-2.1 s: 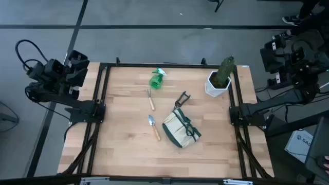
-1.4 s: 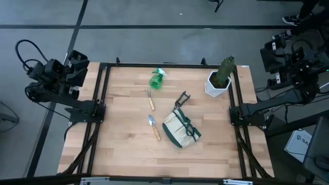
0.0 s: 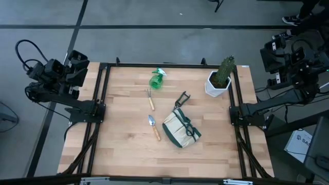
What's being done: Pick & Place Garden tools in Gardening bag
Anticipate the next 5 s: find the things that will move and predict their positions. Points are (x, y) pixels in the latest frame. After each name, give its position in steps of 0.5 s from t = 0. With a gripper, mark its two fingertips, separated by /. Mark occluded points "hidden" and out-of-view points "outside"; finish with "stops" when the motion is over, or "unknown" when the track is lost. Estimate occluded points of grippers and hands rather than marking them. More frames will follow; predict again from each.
robot's right gripper: (262, 50)/(262, 49) (262, 50)/(262, 49) (237, 79)/(237, 79) (215, 101)/(215, 101) (201, 117)/(201, 117) (188, 120)/(188, 120) (190, 122)/(190, 121) (188, 121)/(188, 121) (182, 120)/(182, 120) (177, 120)/(177, 120) (187, 120)/(187, 119)

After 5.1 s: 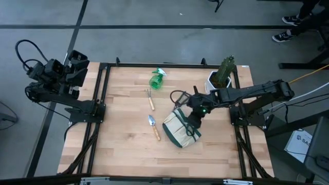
canvas gardening bag with green trim: (181, 128) (181, 128) (181, 128) (178, 134) (175, 138) (175, 138) (175, 139) (174, 140) (174, 142) (188, 132) (205, 120)
robot's right gripper: (188, 120)/(188, 118) (187, 126)/(193, 118) (185, 121)/(189, 117) (181, 130)/(184, 125) (181, 133)/(183, 127) (182, 134)/(184, 127) (181, 134)/(184, 127) (179, 139)/(179, 132) (176, 135)/(176, 135) (192, 129)/(192, 129) (212, 108)/(212, 108)

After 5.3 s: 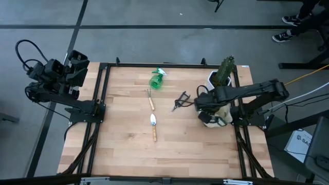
canvas gardening bag with green trim: (216, 113) (208, 115) (204, 116) (203, 116) stops
robot's left gripper: (89, 62)/(87, 69) (89, 62)/(87, 69) (89, 62)/(87, 69) (89, 62)/(87, 69) (89, 62)/(87, 69) (88, 62)/(87, 69) (88, 62)/(87, 69) (88, 62)/(87, 69) (89, 63)/(86, 70) (118, 80)/(115, 87) (150, 97)/(148, 103)
robot's right gripper: (209, 110)/(209, 110) (197, 116)/(197, 116) (193, 117)/(194, 115) (197, 120)/(199, 114) (203, 119)/(203, 112) (201, 125)/(200, 118) (193, 133)/(193, 127) (195, 133)/(194, 126) (194, 138)/(192, 132) (201, 140)/(197, 134) (202, 135)/(199, 129)

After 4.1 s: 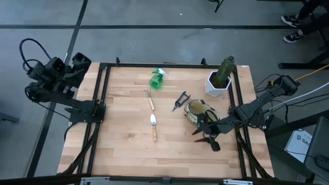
small wooden-handled rake: (150, 100) (150, 100) (150, 100) (150, 100) (150, 100) hidden hidden hidden hidden hidden (156, 96)
robot's left gripper: (89, 64)/(85, 71) (127, 84)/(125, 91) (153, 99)/(152, 105) (153, 95)/(152, 101) (157, 95)/(158, 100) (158, 103)/(159, 107) (150, 103)/(154, 105) (148, 104)/(152, 105) (146, 103)/(149, 106) (146, 108)/(147, 109) (149, 104)/(150, 105)
robot's right gripper: (195, 142)/(192, 135) (203, 140)/(199, 134) (202, 135)/(198, 128) (196, 123)/(194, 116) (195, 108)/(196, 102) stops

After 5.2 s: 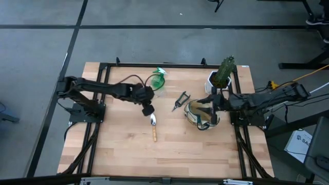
canvas gardening bag with green trim: (202, 115) (202, 115) (203, 115) (205, 117) (204, 116) (195, 110) (184, 104) (181, 107) stops
small wooden-handled rake: (156, 96) (163, 97) (165, 97) (166, 97) (166, 98) (166, 99) (166, 101) (167, 101) (168, 100) (169, 101) (171, 102)
dark pruning shears: (180, 101) (180, 101) (180, 101) (180, 101) (180, 101) (180, 101) hidden hidden (175, 96) stops
robot's left gripper: (150, 100)/(151, 101) (158, 96)/(158, 98) (164, 99)/(164, 101) (164, 98)/(164, 100) (164, 98)/(164, 100) (164, 99)/(164, 101) (164, 101)/(164, 103) (164, 101)/(164, 104) (167, 98)/(166, 100) (169, 97)/(169, 99) (172, 103)/(171, 105)
robot's right gripper: (197, 108)/(197, 102) (209, 120)/(209, 115) (220, 134)/(222, 129) (223, 133)/(224, 128) (225, 131)/(227, 126) (206, 120)/(208, 115) (195, 111)/(198, 106) (193, 114)/(193, 108) (200, 110)/(199, 104) (206, 106)/(205, 99) (205, 106)/(204, 99)

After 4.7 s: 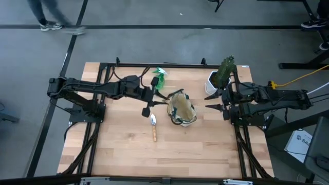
small wooden-handled rake: (170, 102) (173, 101) (176, 101) (180, 98) (181, 95) (181, 97) (181, 100) (180, 101) (179, 102) (178, 103) hidden
robot's left gripper: (169, 101)/(168, 103) (174, 104)/(173, 106) (179, 106)/(178, 108) (181, 93)/(180, 95) (179, 87)/(179, 88) (179, 91)/(178, 91) (179, 94)/(178, 94) (180, 94)/(178, 96) (181, 98)/(179, 101) (179, 94)/(177, 98) (168, 88)/(168, 95)

